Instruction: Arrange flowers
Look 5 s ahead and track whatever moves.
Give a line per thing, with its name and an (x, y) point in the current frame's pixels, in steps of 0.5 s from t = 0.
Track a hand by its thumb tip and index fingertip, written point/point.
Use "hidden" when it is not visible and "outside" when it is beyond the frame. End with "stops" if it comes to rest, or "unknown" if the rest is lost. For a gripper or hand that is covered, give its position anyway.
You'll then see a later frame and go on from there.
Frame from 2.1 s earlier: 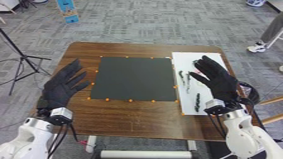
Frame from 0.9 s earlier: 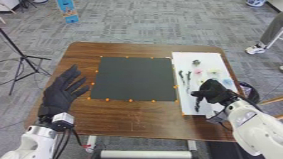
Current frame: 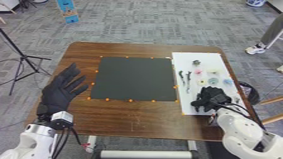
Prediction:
right black-gloved robot hand: (191, 104)/(197, 110) (193, 105)/(198, 107) (192, 106)/(198, 108) (194, 110)/(202, 109) (193, 110)/(197, 107) (191, 108)/(195, 106) (197, 99)/(204, 97) (196, 100)/(203, 101) (193, 104)/(199, 107) (192, 105)/(196, 105) (188, 105)/(192, 103)

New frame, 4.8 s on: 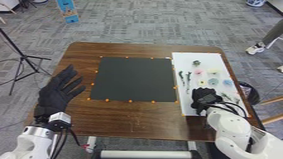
narrow dark green leafy sprig: (198, 104) (188, 104) (173, 99) (145, 87) (129, 82) (115, 86) (113, 84) (111, 85) (108, 90) (107, 91) (107, 91)
left black-gloved robot hand: (85, 87)/(82, 78) (85, 87)/(83, 78) (84, 87)/(81, 77) (81, 83)/(80, 73) (87, 72)/(85, 63) (100, 66)/(99, 56) (105, 63)/(104, 53) (109, 62)/(108, 52) (107, 63)/(106, 53) (103, 65)/(102, 55) (99, 68)/(99, 58)
right black-gloved robot hand: (191, 106)/(195, 104) (185, 104)/(188, 102) (171, 98)/(174, 96) (143, 86)/(146, 84) (126, 79)/(130, 78) (112, 85)/(115, 83) (112, 80)/(115, 80) (109, 79)/(112, 80) (105, 85)/(109, 84) (110, 88)/(116, 84) (134, 90)/(140, 85)

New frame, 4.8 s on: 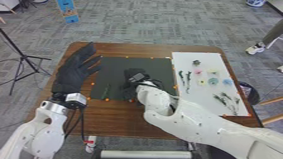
branching light green sprig: (228, 102) (228, 102) (228, 102) (228, 102) (228, 102) (225, 100) (196, 84) (165, 81) (144, 84) (136, 83) (133, 83)
left black-gloved robot hand: (101, 67)/(101, 57) (97, 71)/(96, 61) (93, 75)/(92, 65) (89, 79)/(88, 69) (89, 79)/(88, 70) (90, 80)/(88, 70) (88, 80)/(87, 70) (86, 78)/(85, 68) (88, 74)/(88, 64) (93, 70)/(93, 61) (102, 64)/(103, 55)
right black-gloved robot hand: (119, 88)/(125, 83) (156, 93)/(163, 88) (193, 97)/(202, 94) (230, 102)/(240, 99) (225, 107)/(233, 105) (222, 105)/(225, 101) (193, 89)/(197, 86) (163, 85)/(167, 82) (142, 87)/(145, 84) (133, 86)/(137, 83) (130, 86)/(134, 83)

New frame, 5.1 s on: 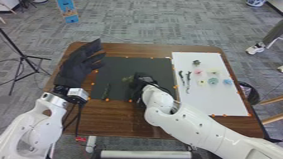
branching light green sprig: (133, 83) (129, 89) stops
forked dark green sprig: (185, 81) (185, 81) (185, 81) (185, 81) (185, 81) (185, 81) (185, 81) (185, 81) (183, 81) (173, 83) (164, 85)
left black-gloved robot hand: (104, 63)/(105, 53) (105, 62)/(106, 53) (103, 65)/(103, 55) (96, 71)/(95, 61) (90, 76)/(89, 66) (90, 79)/(89, 69) (89, 80)/(89, 70) (89, 81)/(89, 71) stops
right black-gloved robot hand: (130, 86)/(134, 83) (127, 86)/(134, 84) (125, 77)/(134, 88) (171, 81)/(181, 86) (204, 84)/(216, 84) (191, 84)/(203, 85) (187, 85)/(199, 84) (185, 83)/(197, 83) (178, 87)/(188, 85) (168, 87)/(176, 85) (159, 88)/(164, 85)

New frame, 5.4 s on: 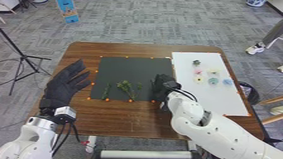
right black-gloved robot hand: (152, 88)/(154, 86) (151, 91)/(154, 87) (150, 93)/(153, 88) (153, 91)/(159, 85) (156, 88)/(165, 82) (166, 86)/(174, 80) (178, 83)/(185, 79) (190, 81)/(195, 78) stops

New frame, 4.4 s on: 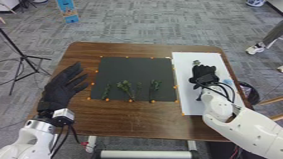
cream daisy with dark centre: hidden hidden hidden hidden hidden hidden hidden hidden (160, 65) (127, 69) (110, 74)
left black-gloved robot hand: (88, 84)/(87, 75) (88, 84)/(87, 75) (88, 84)/(87, 75) (88, 84)/(87, 75) (87, 84)/(87, 75) (87, 84)/(87, 75) (87, 84)/(87, 75) (87, 84)/(86, 75) (85, 82)/(84, 73) (81, 76)/(81, 66) (78, 68)/(78, 60)
right black-gloved robot hand: (189, 80)/(194, 76) (191, 81)/(195, 77) (192, 83)/(195, 78) (193, 84)/(196, 79) (192, 85)/(197, 80) (193, 84)/(197, 79) (193, 82)/(196, 77) (184, 76)/(186, 72) (160, 65)/(159, 60) (127, 69)/(124, 64) (111, 74)/(107, 68)

